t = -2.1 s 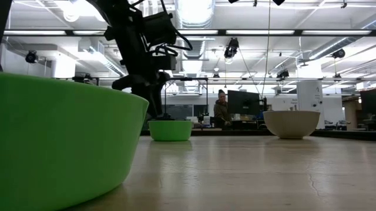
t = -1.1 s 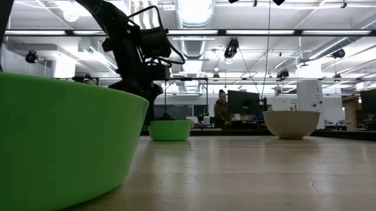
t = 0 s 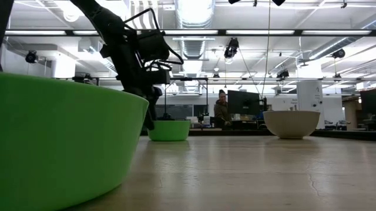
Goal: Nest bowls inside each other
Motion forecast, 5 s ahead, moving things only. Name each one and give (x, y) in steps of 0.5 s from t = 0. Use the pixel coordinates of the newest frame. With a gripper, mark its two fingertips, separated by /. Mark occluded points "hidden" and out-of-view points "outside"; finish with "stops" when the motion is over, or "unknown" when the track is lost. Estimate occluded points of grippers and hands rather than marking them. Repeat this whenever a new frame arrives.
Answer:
small green bowl: (169, 131) (160, 131) (165, 119) (173, 102) (187, 69) (189, 64) (189, 63) (189, 63) (189, 62) (190, 62) (191, 57)
robot's left gripper: (155, 127)/(152, 129) (153, 128)/(152, 128) (154, 125)/(154, 125) (166, 97)/(166, 97) (181, 60)/(180, 60) (179, 60)/(178, 60) (179, 58)/(178, 58) stops
robot's right gripper: (230, 3)/(230, 3) (230, 3)/(230, 3) (230, 3)/(230, 4) (249, 24)/(249, 24) (246, 34)/(246, 34) (242, 40)/(242, 40) (242, 40)/(242, 40) (242, 40)/(242, 40) (227, 32)/(229, 34) (228, 41)/(237, 48) (226, 35)/(236, 42)

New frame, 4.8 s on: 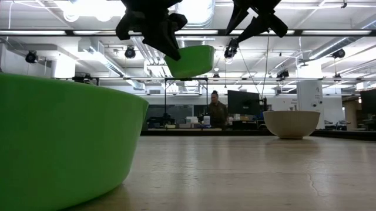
small green bowl: (190, 62) (192, 51) (192, 44) (191, 43) (190, 44) (190, 45) stops
robot's left gripper: (178, 57)/(178, 57) (181, 51)/(181, 51) (183, 39)/(182, 39) (183, 37)/(182, 37) (181, 38)/(180, 38) (181, 38)/(180, 38) (181, 39)/(180, 39) (178, 41)/(178, 41) (179, 42)/(178, 42) stops
robot's right gripper: (226, 36)/(236, 42) (221, 30)/(230, 39) (215, 24)/(224, 34) (215, 23)/(222, 31) (215, 16)/(220, 25) (225, 22)/(231, 29) (209, 32)/(216, 39) (210, 43)/(216, 48) (207, 41)/(214, 47) (203, 40)/(209, 46) (203, 43)/(210, 49)

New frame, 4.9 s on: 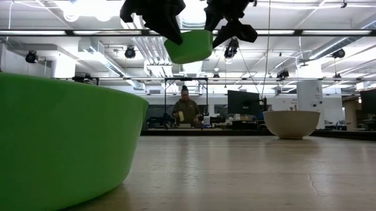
small green bowl: (189, 47) (189, 47) (189, 46) (189, 44) (191, 43) (193, 44) (195, 45) (195, 45) (196, 45) (198, 45) (202, 48)
robot's left gripper: (181, 42)/(180, 42) (181, 42)/(180, 42) (181, 42)/(181, 42) (183, 40)/(183, 40) (186, 38)/(185, 38) (188, 36)/(186, 35) (188, 35)/(186, 34) (190, 31)/(188, 30) (187, 33)/(186, 32) (189, 31)/(187, 30) (187, 24)/(186, 23)
robot's right gripper: (203, 43)/(210, 49) (203, 44)/(210, 49) (205, 46)/(208, 48) (207, 48)/(207, 48) (208, 49)/(208, 49) (208, 50)/(208, 50) (211, 56)/(211, 56) (211, 56)/(211, 56) (211, 54)/(211, 54) (212, 53)/(212, 53) (218, 58)/(218, 58)

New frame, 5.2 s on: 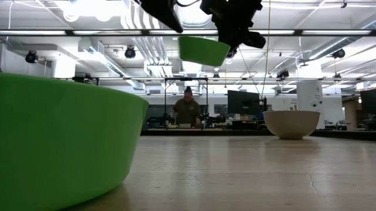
small green bowl: (204, 51) (213, 28) (242, 27) (263, 35) (272, 55) (274, 73) (285, 93) (288, 99) (288, 101) (289, 102) (290, 103)
robot's left gripper: (181, 31)/(179, 31) (167, 41)/(166, 41) (178, 35)/(177, 34) (189, 33)/(189, 32) (190, 34)/(190, 32) (193, 31)/(193, 30) (190, 23)/(191, 21) (179, 6)/(180, 3) (170, 12)/(171, 10) (168, 22)/(169, 20) (166, 32)/(167, 32)
robot's right gripper: (218, 59)/(218, 59) (226, 38)/(226, 38) (260, 27)/(260, 27) (278, 46)/(278, 46) (287, 58)/(287, 58) (288, 75)/(288, 75) (303, 97)/(303, 98) (301, 98)/(301, 98) (303, 100)/(303, 100) (306, 103)/(306, 103) (307, 104)/(307, 104)

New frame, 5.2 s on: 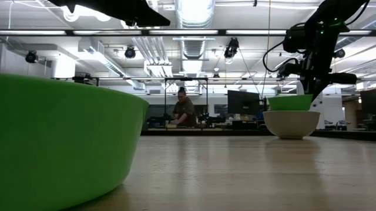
small green bowl: (290, 104) (290, 104) (288, 103) (285, 104) (287, 109) (289, 114) (292, 117) hidden hidden hidden hidden
robot's right gripper: (307, 104)/(307, 104) (307, 104)/(307, 104) (306, 104)/(306, 104) (299, 103)/(299, 103) (306, 117)/(306, 117) (305, 114)/(305, 114) (310, 115)/(310, 115) (304, 113)/(310, 114) (291, 98)/(297, 100) (288, 81)/(292, 83) (281, 71)/(284, 74)

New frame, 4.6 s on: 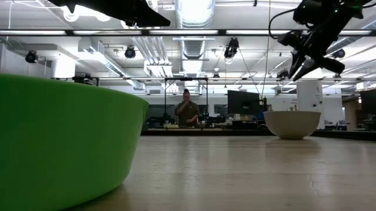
robot's left gripper: (169, 24)/(169, 24) (169, 24)/(169, 24) (169, 24)/(169, 24) (169, 24)/(169, 24) (168, 25)/(169, 25) (168, 26)/(169, 25) (168, 26)/(169, 25) (168, 26)/(169, 25) (168, 26)/(169, 25) (168, 26)/(169, 25) (165, 33)/(166, 31)
robot's right gripper: (288, 79)/(292, 81) (277, 67)/(280, 70) (262, 27)/(262, 32) outside outside outside outside outside outside stops

